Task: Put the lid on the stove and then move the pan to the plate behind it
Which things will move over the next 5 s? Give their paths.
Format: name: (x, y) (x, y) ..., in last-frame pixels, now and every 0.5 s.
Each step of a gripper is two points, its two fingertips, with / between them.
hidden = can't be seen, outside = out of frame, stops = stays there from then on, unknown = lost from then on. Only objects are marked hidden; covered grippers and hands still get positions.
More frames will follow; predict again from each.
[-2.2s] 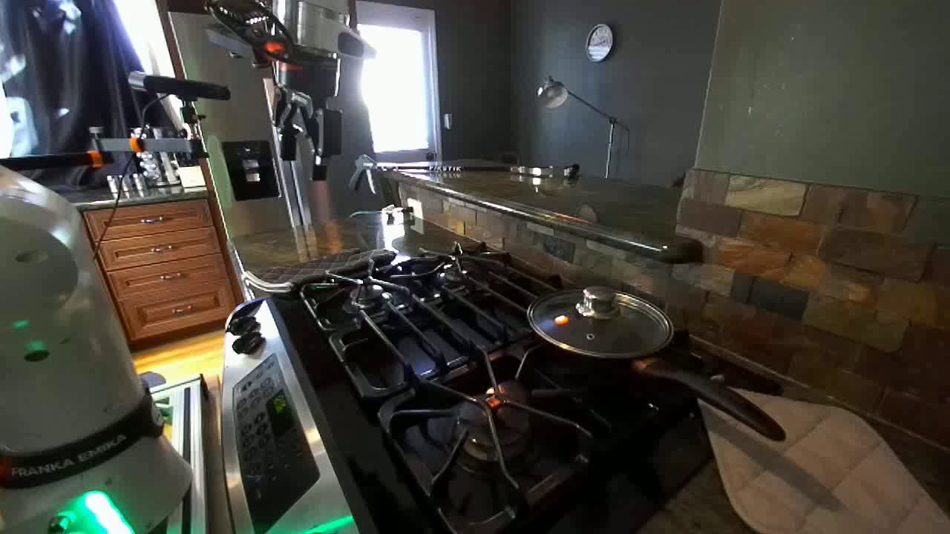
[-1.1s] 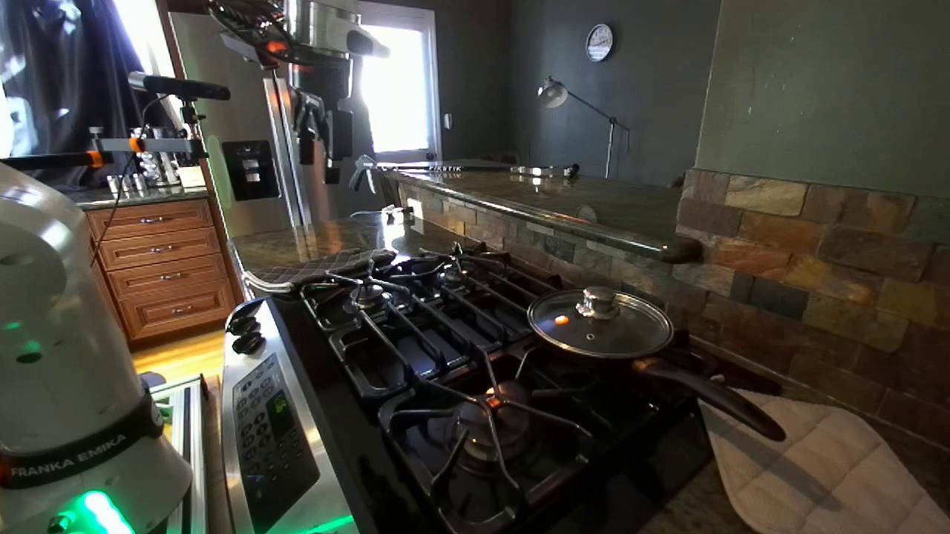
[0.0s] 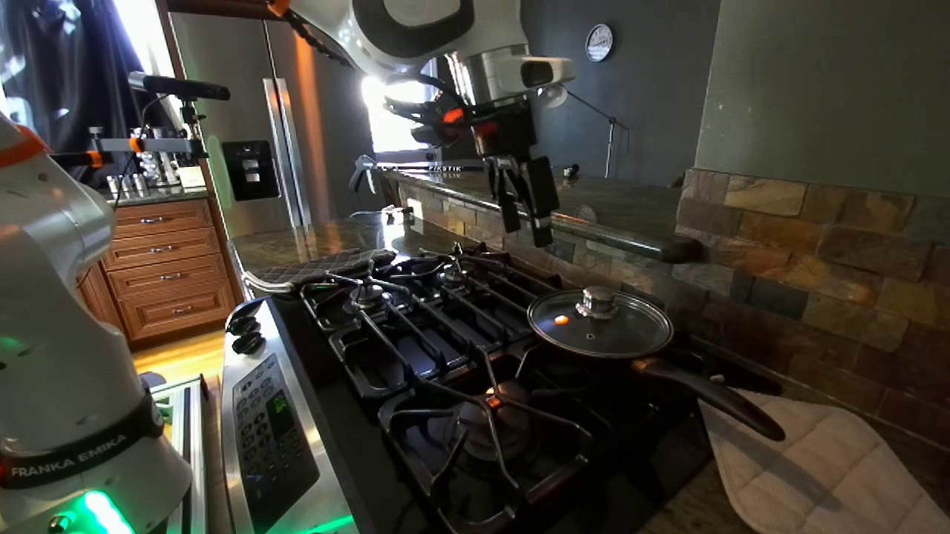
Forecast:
glass lid with metal knob: (600, 320) (600, 320) (600, 320) (600, 320) (600, 320) (600, 320) (600, 320) (600, 319) (600, 319) (599, 315) (585, 294)
gripper: (544, 244)/(515, 232) (586, 273)/(556, 251) (592, 278)/(562, 255) (601, 285)/(569, 263) (610, 292)/(578, 271) (613, 300)/(581, 278) (609, 306)/(584, 288) (615, 306)/(589, 287) (610, 307)/(593, 295) (610, 307)/(593, 295) (606, 278)/(589, 268)

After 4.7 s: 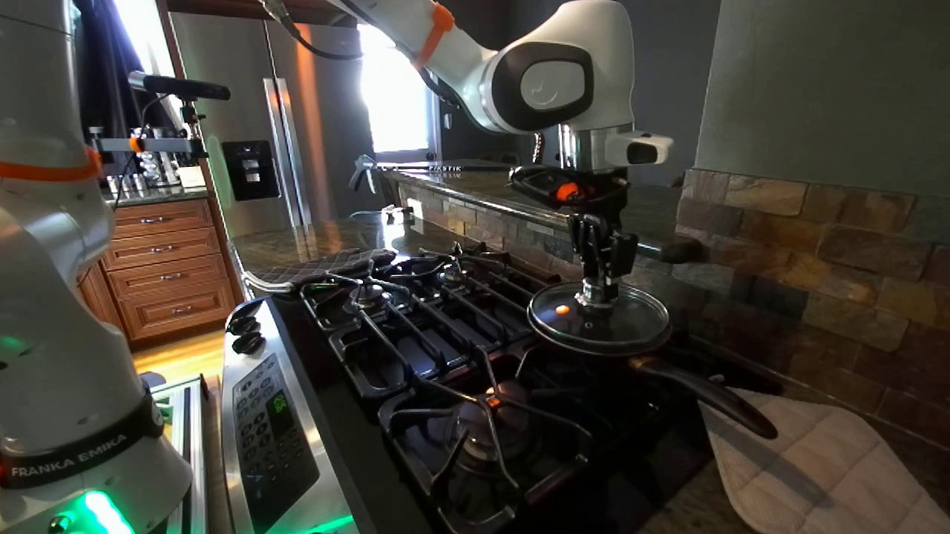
glass lid with metal knob: (598, 311) (573, 278) (518, 262) (500, 264) (496, 277) (496, 288) stops
gripper: (610, 298)/(593, 286) (586, 262)/(570, 253) (527, 245)/(512, 239) (497, 249)/(482, 244) (507, 265)/(491, 260) (508, 276)/(490, 269) (521, 264)/(491, 254) (550, 246)/(525, 234) (573, 292)/(565, 269) (584, 334)/(595, 307) (597, 345)/(611, 317)

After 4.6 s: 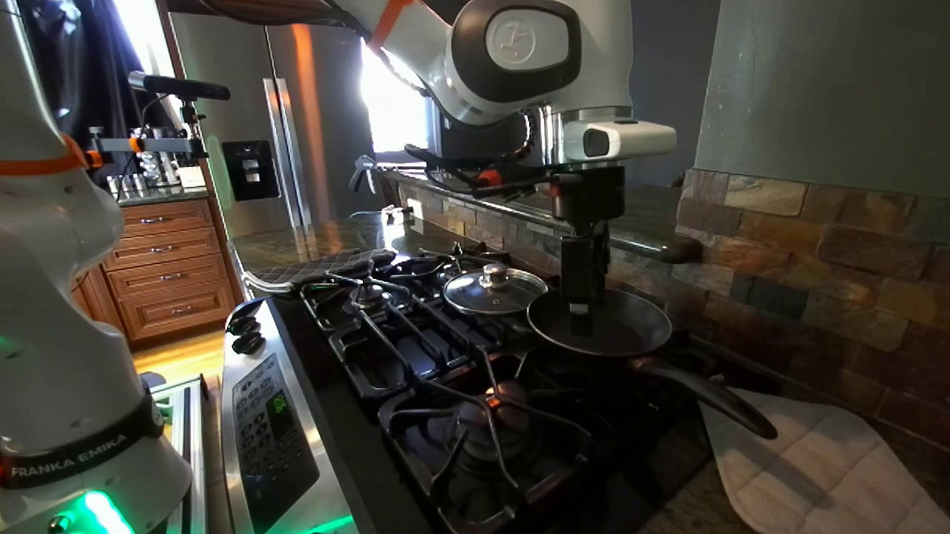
black frying pan: (620, 343) (620, 343) (620, 343) (620, 343) (620, 343) (619, 344) (618, 343) (618, 344) (618, 346) (619, 348) (607, 357)
gripper: (585, 334)/(597, 307) (602, 351)/(617, 321) (637, 373)/(658, 338) (658, 382)/(683, 348) (644, 385)/(672, 357) (643, 386)/(665, 369) (647, 388)/(669, 371) (652, 389)/(668, 377) (654, 391)/(670, 379) (669, 399)/(678, 382) (668, 410)/(672, 389)

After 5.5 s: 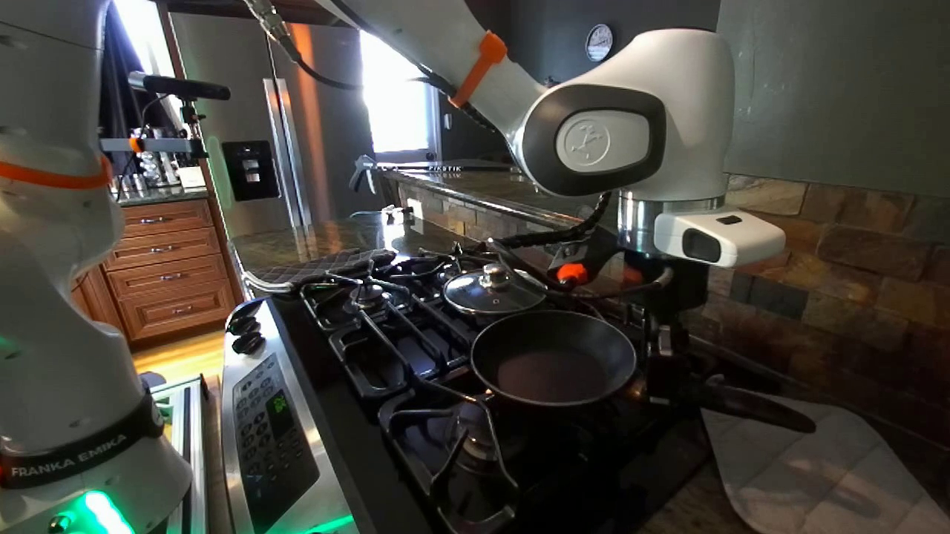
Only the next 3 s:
black frying pan: (583, 369) (551, 378) (538, 381) (527, 383) (517, 386) stops
gripper: (657, 418)/(655, 393) (634, 423)/(627, 397) (619, 421)/(610, 395) (608, 420)/(599, 394) (608, 421)/(595, 385) (615, 407)/(594, 356) (570, 334)/(557, 295)

